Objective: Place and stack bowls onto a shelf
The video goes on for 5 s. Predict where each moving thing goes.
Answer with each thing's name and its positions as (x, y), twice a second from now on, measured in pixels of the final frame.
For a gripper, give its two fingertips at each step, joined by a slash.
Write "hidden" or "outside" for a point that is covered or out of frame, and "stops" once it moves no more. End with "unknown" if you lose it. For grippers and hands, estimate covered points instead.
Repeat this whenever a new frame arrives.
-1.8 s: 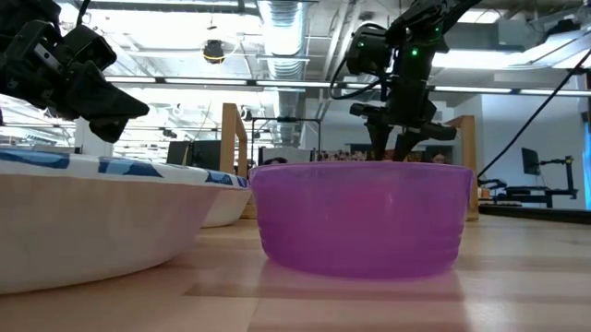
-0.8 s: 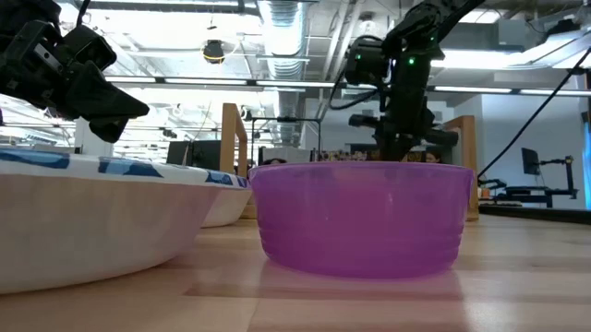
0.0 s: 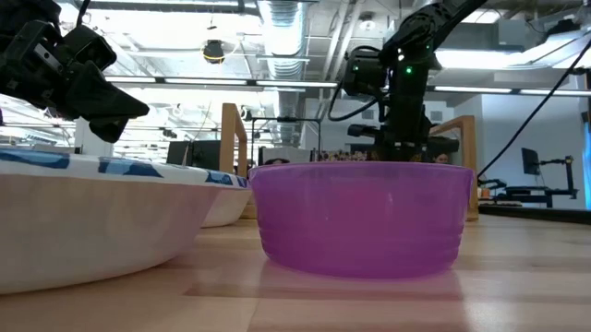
purple plastic bowl: (361, 219) (361, 219) (361, 219) (361, 219) (361, 219) (361, 219) (361, 219) (361, 219) (361, 219) (341, 124) (356, 118)
robot's right gripper: (391, 181)/(393, 182) (387, 179)/(398, 182) (385, 153)/(398, 158) (371, 159)/(371, 159) (420, 136)/(420, 136) (519, 91)/(516, 96) (413, 94)/(421, 104) (406, 139)/(430, 156) (425, 179)/(445, 193) (394, 136)/(395, 136) (393, 106)/(393, 106)

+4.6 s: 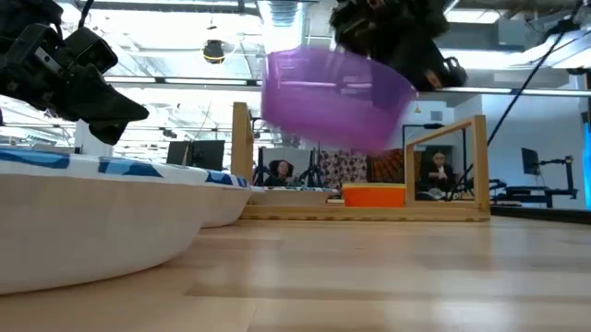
purple plastic bowl: (336, 100) (359, 124) (371, 151) (376, 161) (379, 167) (382, 173) (384, 178) stops
robot's right gripper: (382, 112)/(382, 113) (399, 117)/(399, 117) (404, 142)/(405, 142) (408, 151)/(409, 151) (404, 153)/(406, 153) (398, 152)/(410, 154) (388, 132)/(394, 134) (414, 136)/(414, 136) (409, 138)/(409, 138) (410, 149)/(411, 149) (378, 136)/(378, 136)

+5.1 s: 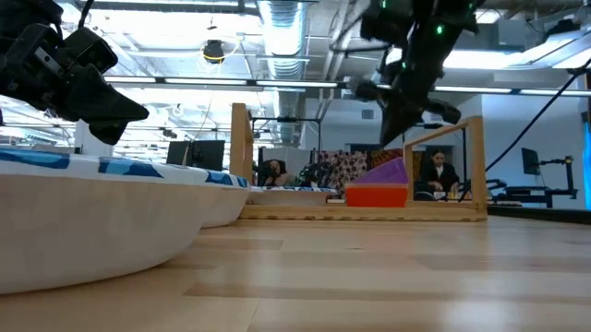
purple plastic bowl: (381, 178) (381, 179) (383, 180) (384, 182) (386, 187) stops
wooden shelf: (358, 170) (358, 170) (362, 170) (365, 170) (368, 170) stops
robot's left gripper: (145, 114)/(145, 114) (145, 114)/(145, 114) (145, 114)/(145, 114) (145, 114)/(145, 114) (145, 114)/(145, 114) (145, 114)/(145, 114) (145, 114)/(145, 114) (145, 114)/(145, 114) (156, 37)/(156, 37) outside (79, 36)/outside
robot's right gripper: (382, 142)/(382, 142) (380, 166)/(380, 166) (375, 154)/(375, 154) (384, 154)/(384, 154) (390, 162)/(390, 162) (373, 159)/(373, 159) (322, 123)/(323, 123) (313, 23)/(315, 33) outside outside outside

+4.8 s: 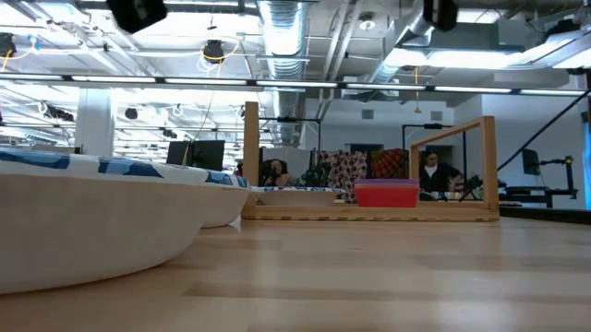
blue-patterned paper bowl: (180, 205) (180, 205) (184, 205) (185, 205) (189, 194) (195, 181) (202, 114) (266, 46) (312, 86) (312, 138) (305, 158)
robot's left gripper: outside (91, 132)/(52, 122) (96, 172)/(61, 178) (104, 179)/(68, 187) (115, 187)/(83, 197) (127, 186)/(110, 193) (105, 138)/(101, 138) outside (315, 66)/(315, 66) (304, 141)/(304, 141) (295, 155)/(295, 155)
robot's right gripper: outside (377, 16)/(380, 28) (371, 22)/(374, 34) (370, 22)/(373, 34) (370, 22)/(373, 34) (368, 23)/(372, 35) (368, 23)/(371, 35) outside outside outside outside

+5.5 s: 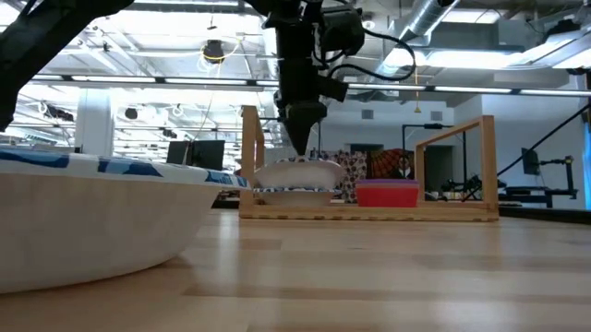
purple plastic bowl: (387, 191) (387, 191) (387, 191) (386, 191) (384, 191) (383, 191) (380, 190) (374, 186) (370, 191) stops
orange plastic bowl: (387, 196) (387, 196) (387, 196) (386, 196) (384, 196) (383, 196) (380, 195) (373, 190) (370, 196) stops
wooden shelf: (369, 171) (369, 171) (369, 171) (368, 171) (365, 171) (362, 171) (359, 170) (351, 163) (345, 172) stops
blue-patterned paper bowl: (298, 178) (298, 178) (298, 178) (297, 178) (295, 180) (293, 181) (291, 192) (285, 181) (285, 192) stops
blue-patterned paper bowl: (295, 196) (295, 196) (295, 196) (295, 196) (293, 196) (292, 196) (290, 195) (284, 186) (284, 196) stops
robot's left gripper: (298, 147)/(300, 152) (318, 141)/(319, 141) (331, 117)/(331, 117) (322, 141)/(322, 141) (318, 150)/(318, 150) (310, 151)/(310, 151) (299, 173)/(299, 173) (313, 131)/(313, 131) (331, 49)/(331, 49) outside outside

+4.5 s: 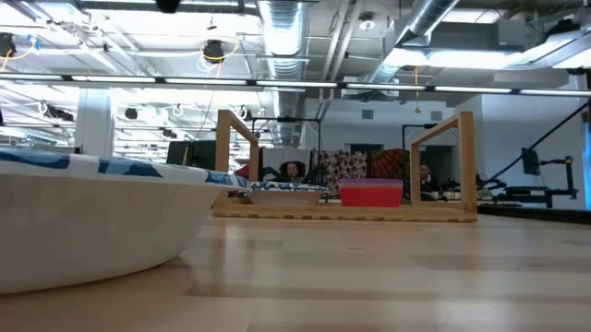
blue-patterned paper bowl: hidden hidden hidden hidden hidden hidden hidden (28, 166) (88, 64) (165, 100) (185, 171)
blue-patterned paper bowl: (74, 219) (74, 219) (74, 219) (74, 219) (74, 219) (74, 219) (74, 219) (74, 219) (74, 219) (83, 213) (94, 205)
robot's left gripper: outside outside outside (99, 46)/(84, 13) (2, 139)/outside (3, 181)/outside outside outside outside outside outside

